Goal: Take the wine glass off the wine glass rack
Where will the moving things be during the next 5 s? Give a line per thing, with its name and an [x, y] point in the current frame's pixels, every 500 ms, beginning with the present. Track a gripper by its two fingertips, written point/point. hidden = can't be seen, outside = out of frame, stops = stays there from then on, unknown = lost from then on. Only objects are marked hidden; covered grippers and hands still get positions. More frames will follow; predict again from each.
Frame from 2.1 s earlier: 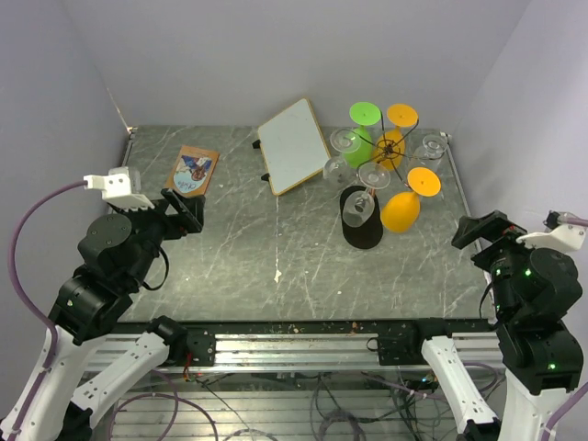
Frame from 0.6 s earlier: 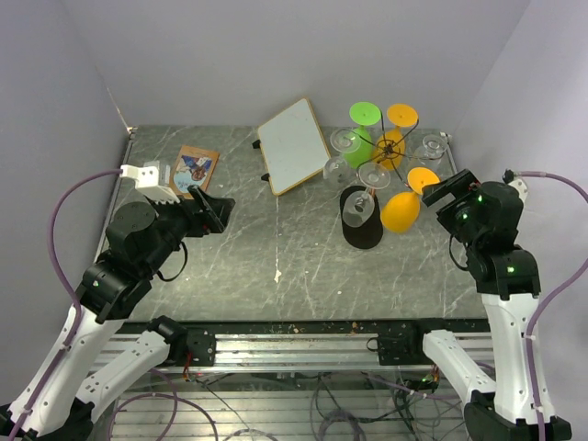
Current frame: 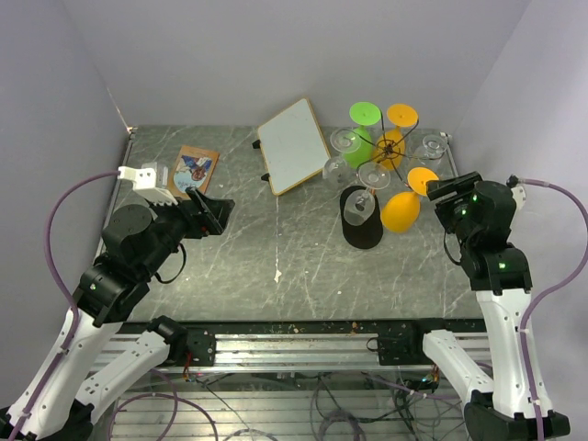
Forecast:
orange wine glass: [408, 201] [408, 201] [406, 202] [414, 204] [417, 205] [411, 200] [406, 194] [410, 191] [431, 202] [439, 220] [397, 224]
robot's left gripper: [203, 201]/[232, 200] [203, 201]/[232, 200] [203, 202]/[231, 200] [203, 202]/[231, 201] [203, 202]/[232, 201] [203, 202]/[232, 201] [203, 202]/[232, 201] [204, 202]/[232, 201] [206, 203]/[234, 201] [224, 201]/[249, 201] [259, 208]/[274, 206]
robot's right gripper: [431, 182]/[441, 201] [434, 184]/[438, 196] [437, 186]/[438, 189] [440, 181]/[440, 183] [432, 181]/[432, 182] [431, 176]/[431, 177] [427, 171]/[427, 173] [431, 166]/[431, 168] [457, 175]/[457, 176] [474, 211]/[474, 213] [431, 213]/[431, 213]

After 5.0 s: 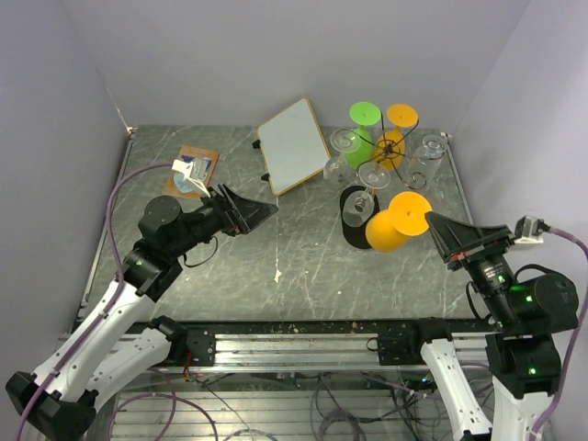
orange wine glass: [394, 224] [371, 190] [362, 185] [358, 186] [353, 188] [330, 213] [271, 236] [234, 246] [230, 256] stops
robot's left gripper: [260, 207]/[275, 206] [289, 195]/[285, 198] [314, 202]/[302, 206] [325, 199]/[313, 201] [319, 200]/[319, 200] [301, 222]/[301, 222] [261, 245]/[261, 245] [248, 246]/[248, 246] [242, 258]/[242, 258] [237, 257]/[246, 260] [232, 243]/[254, 249]
robot's right gripper: [429, 211]/[429, 212] [419, 176]/[418, 177] [412, 165]/[410, 166] [409, 166]/[408, 167] [405, 169]/[400, 173] [439, 184]/[446, 193] [439, 181]/[459, 187] [421, 170]/[443, 174] [393, 169]/[411, 172] [388, 174]/[402, 184] [387, 176]/[397, 188]

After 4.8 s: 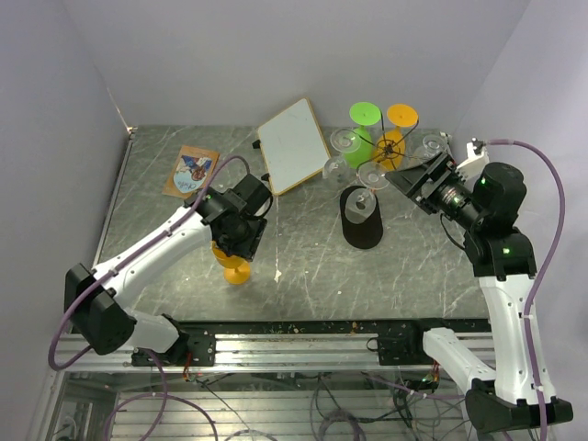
clear wine glass: [366, 194] [366, 194] [367, 197] [369, 198] [374, 198] [378, 197] [374, 196] [368, 194] [365, 189] [366, 181] [374, 180]
robot's left gripper: [232, 253]/[250, 259] [234, 217]/[259, 222] [219, 210]/[245, 213] stops
robot's right gripper: [388, 173]/[400, 185] [385, 178]/[393, 191] [383, 174]/[388, 188] [386, 174]/[388, 182] [388, 175]/[389, 178] [389, 175]/[390, 176] [387, 174]/[388, 176] [381, 170]/[381, 171] [376, 165]/[376, 167] [374, 155]/[374, 157] [385, 155]/[386, 157]

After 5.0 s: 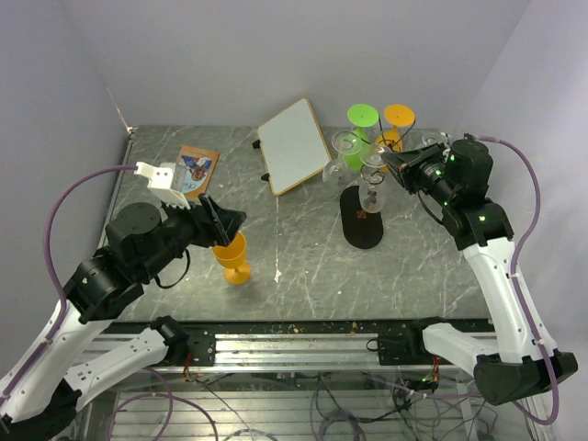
clear wine glass: [373, 180] [389, 183] [387, 202] [379, 207] [355, 184] [349, 184] [347, 186] [345, 188] [341, 192] [314, 195] [241, 207]
robot's left gripper: [218, 209]/[245, 212] [220, 209]/[246, 212] [233, 207]/[258, 211] [261, 200]/[281, 207] [283, 201]/[293, 210] [290, 198]/[295, 205] [304, 198]/[299, 205] [307, 199]/[298, 204] [300, 203]/[300, 203] [282, 212]/[282, 213] [225, 195]/[225, 195]
robot's right gripper: [384, 155]/[385, 157] [400, 159]/[400, 160] [413, 188]/[414, 190] [397, 199]/[397, 200] [393, 168]/[391, 169] [395, 165]/[393, 166] [398, 168]/[395, 169] [400, 171]/[397, 171] [397, 166]/[389, 169] [432, 154]/[420, 166] [438, 162]/[443, 179]

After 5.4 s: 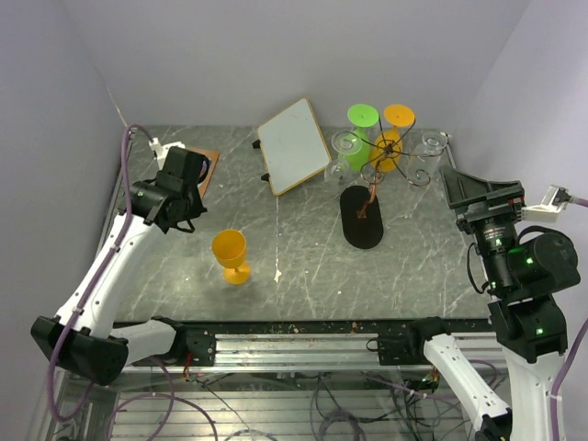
clear wine glass: [175, 217] [183, 249] [191, 261] stops
robot's left gripper: [192, 210]/[193, 210] [191, 242]/[191, 242] [197, 251]/[197, 251] [194, 258]/[205, 251] [178, 243]/[208, 227] [183, 210]/[214, 203] [194, 206]/[223, 205] [199, 202]/[228, 202] [209, 201]/[236, 201] [216, 200]/[241, 200] [216, 200]/[241, 200]
robot's right gripper: [445, 165]/[452, 182] [448, 168]/[457, 185] [444, 169]/[453, 187] [446, 172]/[456, 190] [449, 165]/[472, 182] [438, 136]/[468, 153] [431, 123]/[459, 141] [450, 121]/[475, 138] [434, 132]/[449, 143] [430, 135]/[442, 143] [431, 130]/[440, 136]

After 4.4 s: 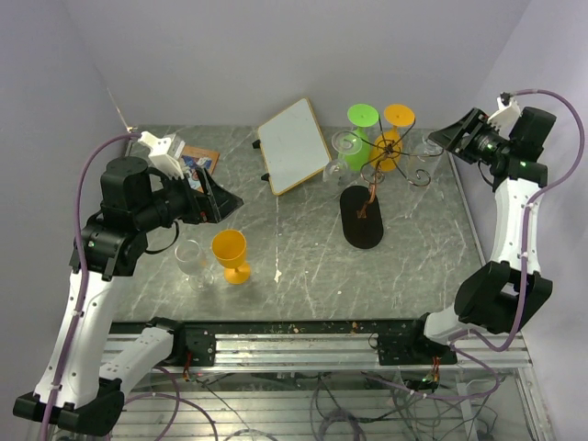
robot's right gripper: [430, 135]/[442, 143] [431, 131]/[441, 137] [431, 131]/[439, 136] [431, 135]/[438, 139] [434, 134]/[437, 136] [434, 134]/[436, 135] [437, 134]/[438, 136] [442, 136]/[443, 138] [447, 137]/[447, 139] [446, 139]/[446, 141] [438, 138]/[438, 140]

